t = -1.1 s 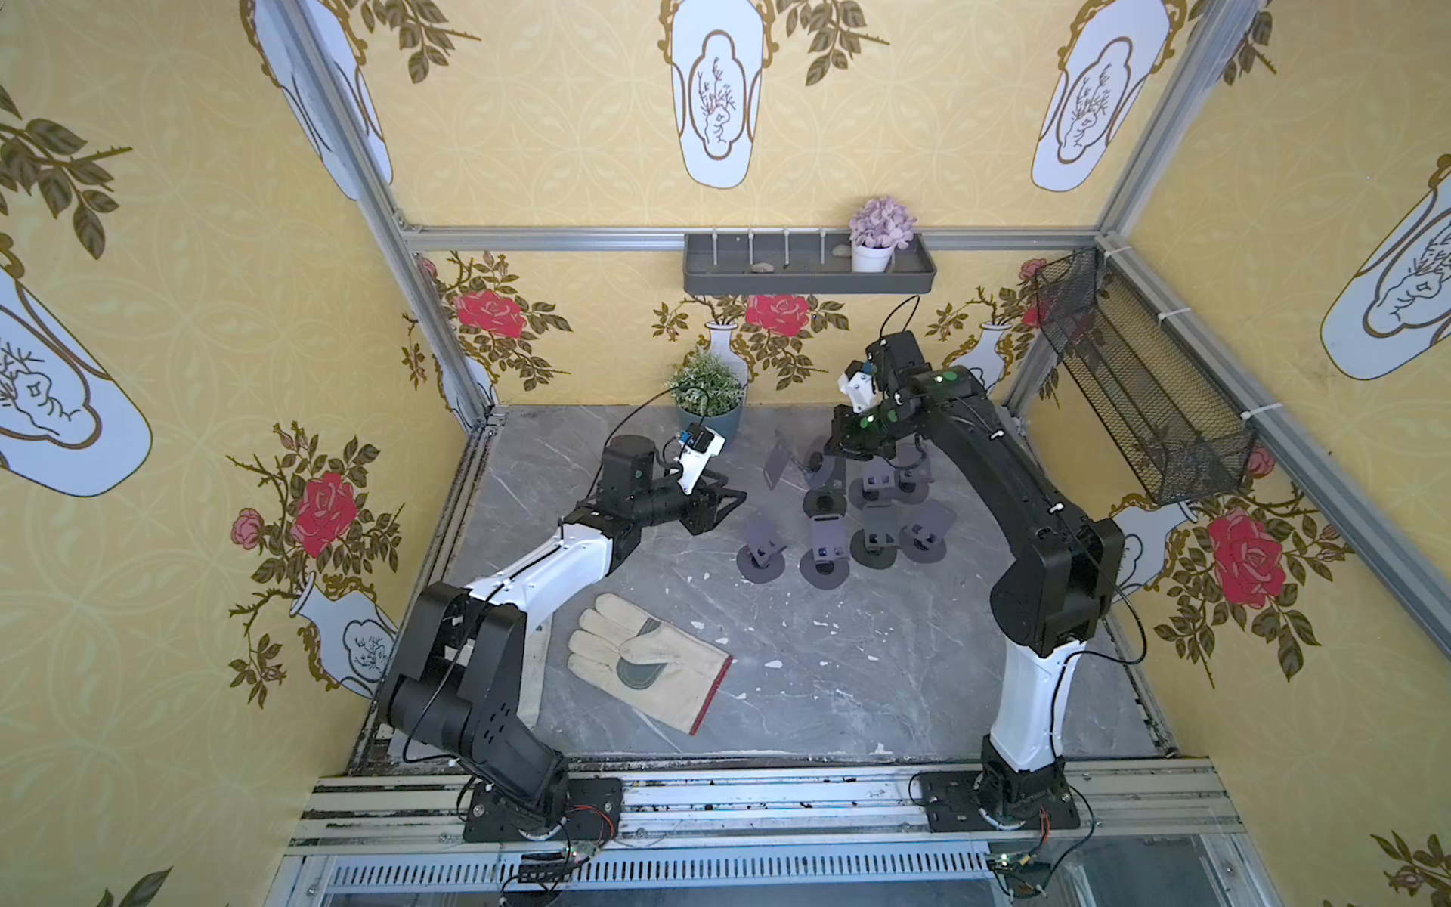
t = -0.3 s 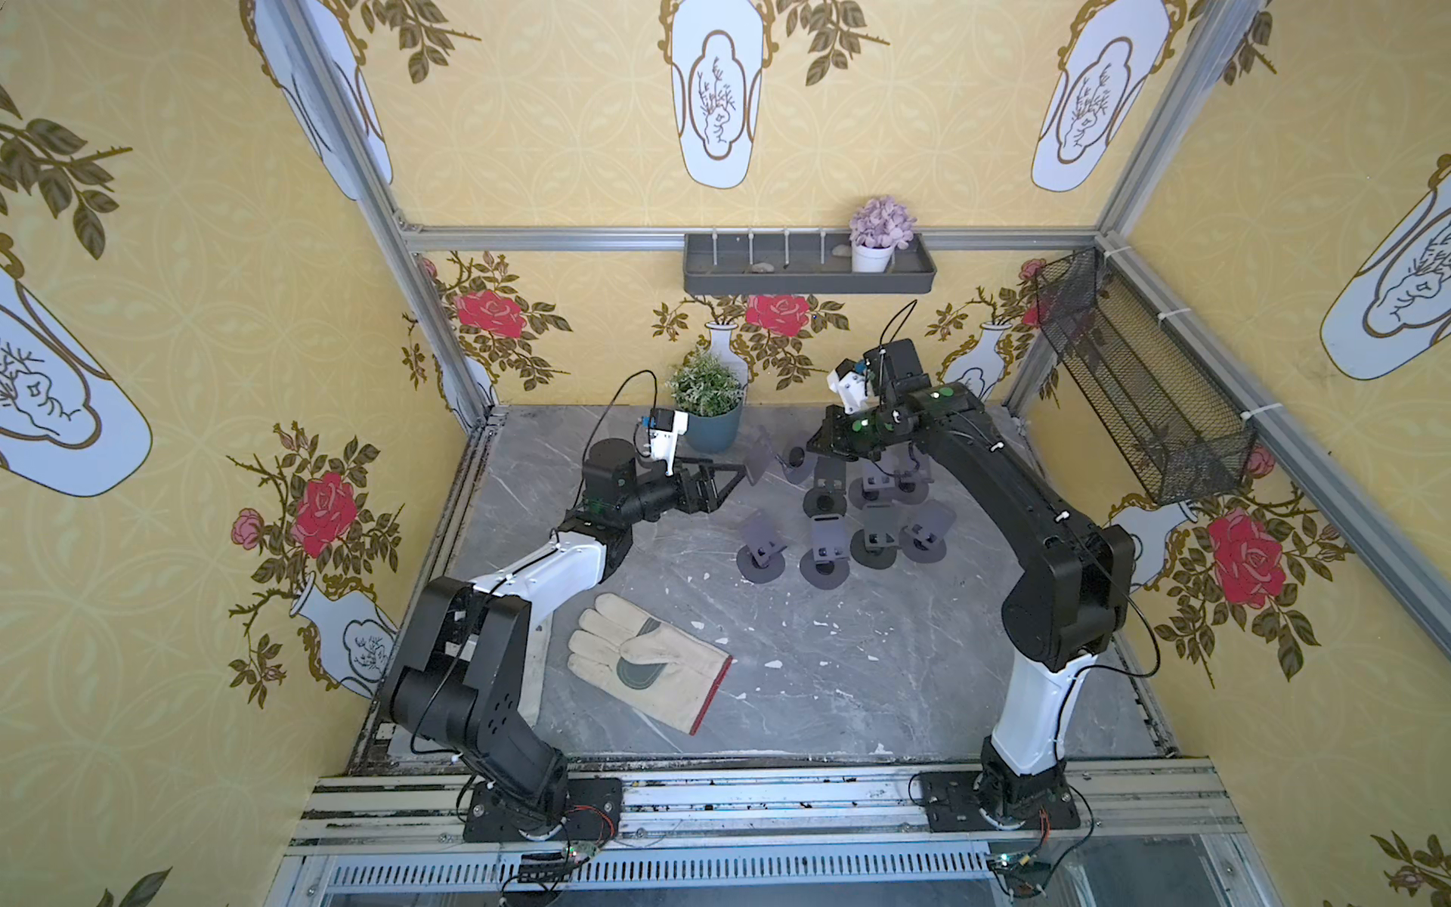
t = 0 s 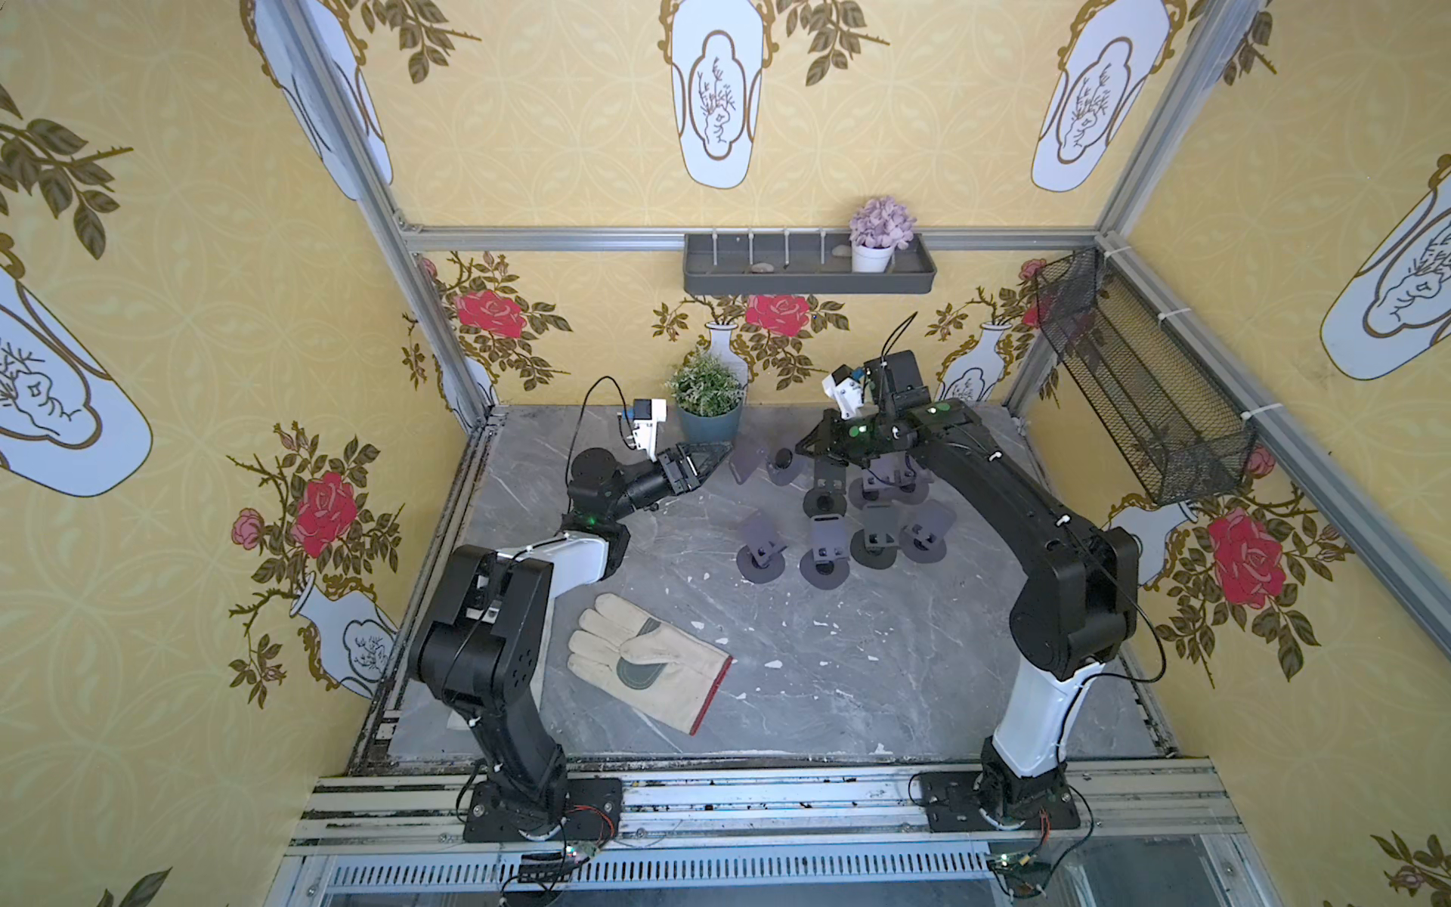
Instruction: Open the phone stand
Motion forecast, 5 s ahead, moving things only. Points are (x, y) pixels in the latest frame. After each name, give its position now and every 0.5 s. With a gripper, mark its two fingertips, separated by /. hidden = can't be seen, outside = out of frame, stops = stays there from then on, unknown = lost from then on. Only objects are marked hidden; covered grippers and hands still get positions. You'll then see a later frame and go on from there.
purple-grey phone stand: (762, 463) (750, 438) (757, 424) (733, 445) (726, 444) (727, 442) (731, 453) (730, 447) (727, 435) (724, 424) (719, 453)
robot's left gripper: (717, 449)/(730, 445) (720, 445)/(715, 436) (706, 444)/(700, 433) (707, 447)/(701, 435) (706, 445)/(702, 438) (706, 442)/(706, 441) (707, 458)/(706, 457) (701, 472)/(700, 471) (698, 466)/(698, 465) (700, 431)/(700, 430) (686, 464)/(687, 464)
robot's right gripper: (797, 448)/(798, 449) (779, 427)/(779, 428) (786, 416)/(787, 416) (762, 438)/(763, 439) (755, 433)/(756, 433) (756, 436)/(757, 436) (766, 434)/(767, 434) (768, 438)/(768, 438) (762, 430)/(778, 430) (786, 415)/(827, 425) (788, 431)/(829, 442)

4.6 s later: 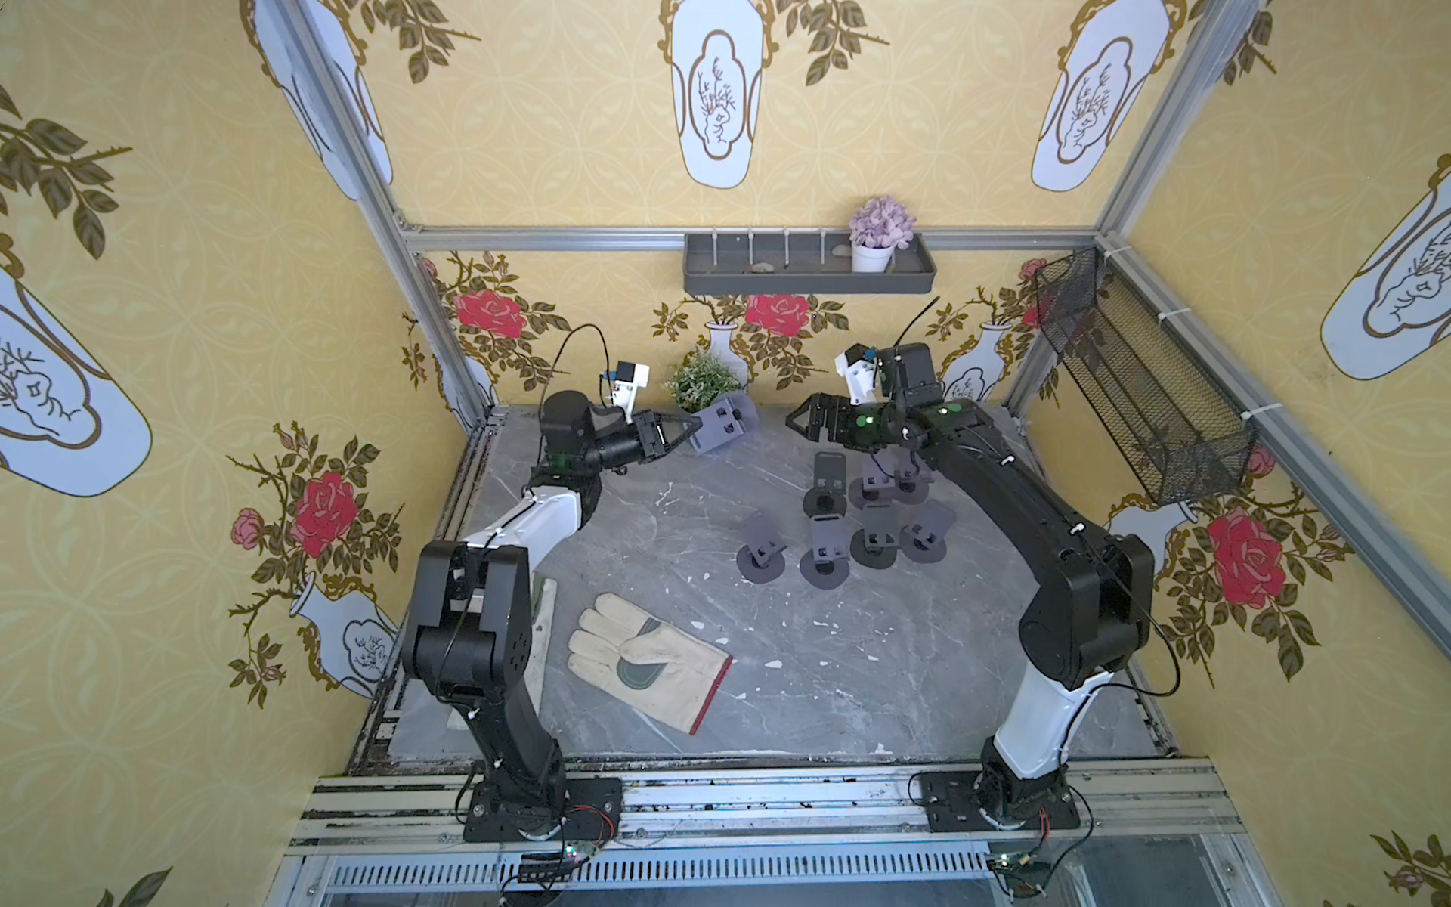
purple-grey phone stand: (723, 422) (718, 461) (712, 501) (707, 533) stops
robot's left gripper: (699, 423)/(700, 423) (686, 478)/(686, 478) (689, 510)/(690, 510) (687, 514)/(702, 504) (675, 501)/(704, 484) (645, 528)/(685, 521) (597, 535)/(647, 529) (533, 547)/(591, 530) (529, 554)/(588, 539) (520, 551)/(580, 537) (520, 547)/(580, 533)
robot's right gripper: (788, 420)/(828, 431) (788, 430)/(828, 441) (787, 436)/(827, 448) (787, 437)/(827, 448) (788, 443)/(828, 454) (797, 445)/(839, 456) (867, 488)/(923, 491) (954, 524)/(1009, 543) (950, 544)/(1004, 559) (962, 544)/(1018, 561) (965, 552)/(1020, 571)

